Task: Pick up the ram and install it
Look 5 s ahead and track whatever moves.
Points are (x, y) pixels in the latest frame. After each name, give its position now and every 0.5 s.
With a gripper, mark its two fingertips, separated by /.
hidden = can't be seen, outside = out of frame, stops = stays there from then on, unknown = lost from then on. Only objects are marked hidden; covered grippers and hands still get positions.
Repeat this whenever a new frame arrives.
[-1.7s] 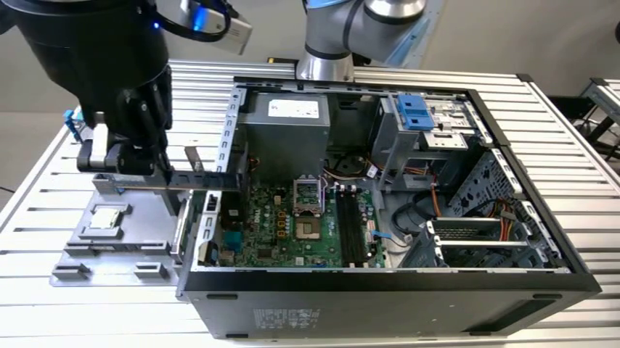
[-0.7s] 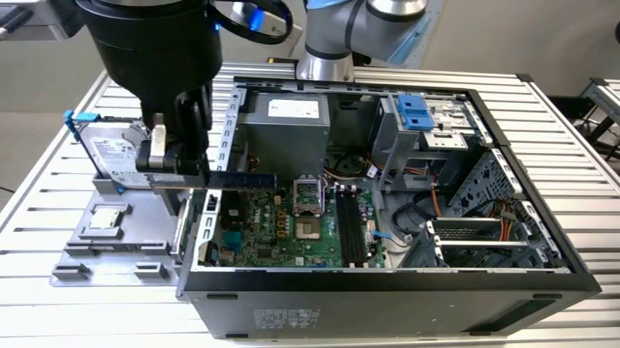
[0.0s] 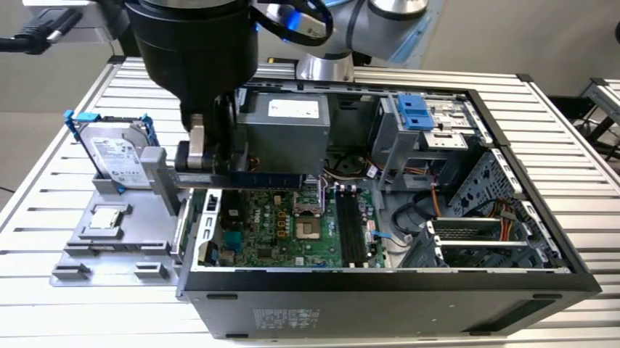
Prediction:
RAM stick: (239, 181) (255, 181) (271, 180) (287, 180) (304, 180) (319, 180) (334, 180) (350, 180) (366, 179) (380, 178) (392, 175)
gripper: (229, 181)/(229, 181) (245, 181)/(245, 181) (260, 181)/(260, 181) (278, 181)/(278, 181) (293, 181)/(293, 181) (309, 181)/(309, 181) (323, 181)/(323, 181) (338, 181)/(338, 181) (355, 180)/(355, 180) (367, 178)/(367, 178) (378, 175)/(378, 175)

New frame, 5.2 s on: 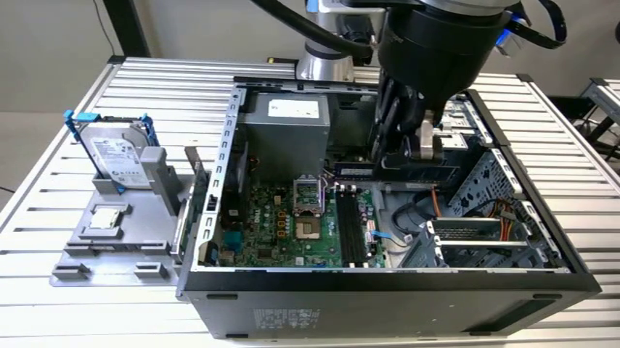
RAM stick: (396, 174) (396, 163) (396, 152) (396, 142) (396, 131) (395, 126) (394, 123) stops
gripper: (381, 172)/(381, 172) (384, 161)/(384, 161) (384, 149)/(384, 149) (385, 139)/(385, 139) (383, 130)/(383, 130) (381, 123)/(381, 123) stops

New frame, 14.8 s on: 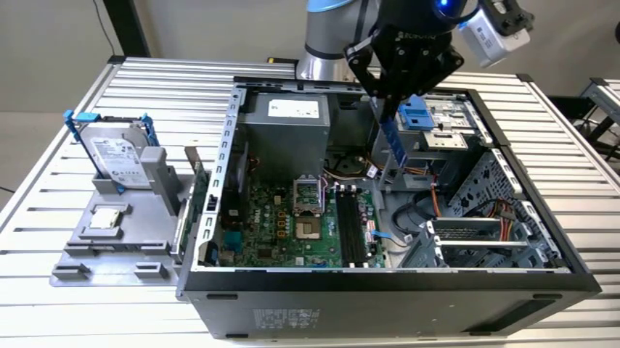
RAM stick: (389, 130) (389, 130) (388, 130) (388, 130) (389, 133) (389, 135) (389, 138) (389, 140) (389, 144) (387, 148) (385, 152)
gripper: (383, 119)/(383, 119) (383, 120)/(383, 120) (383, 120)/(383, 120) (383, 122)/(383, 122) (385, 126)/(385, 126) (386, 130)/(386, 130) (386, 130)/(386, 130) (386, 130)/(386, 130) (386, 130)/(386, 130) (384, 135)/(384, 135) (383, 140)/(383, 140)

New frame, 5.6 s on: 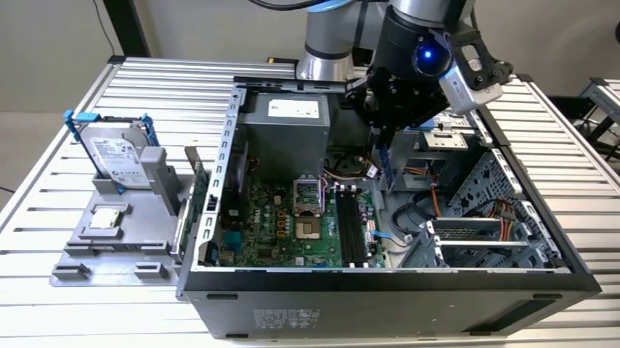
RAM stick: (384, 157) (382, 161) (381, 166) (379, 170) (377, 175) (376, 180) (374, 187) (373, 191) (372, 196) (370, 201) (369, 206)
gripper: (381, 145)/(381, 145) (379, 150)/(379, 150) (377, 155)/(377, 155) (375, 159)/(375, 159) (374, 163)/(374, 163) (373, 168)/(373, 168) (372, 174)/(372, 174) (371, 181)/(371, 181) (370, 185)/(370, 185) (369, 190)/(369, 190) (368, 196)/(368, 196)

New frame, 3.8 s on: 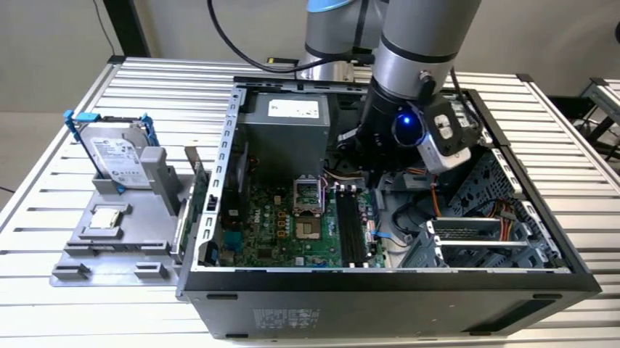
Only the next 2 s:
RAM stick: (372, 194) (371, 199) (370, 204) (368, 209) (367, 214)
gripper: (371, 184)/(371, 184) (369, 188)/(369, 188) (368, 194)/(368, 194) (368, 199)/(368, 199) (367, 200)/(367, 200)

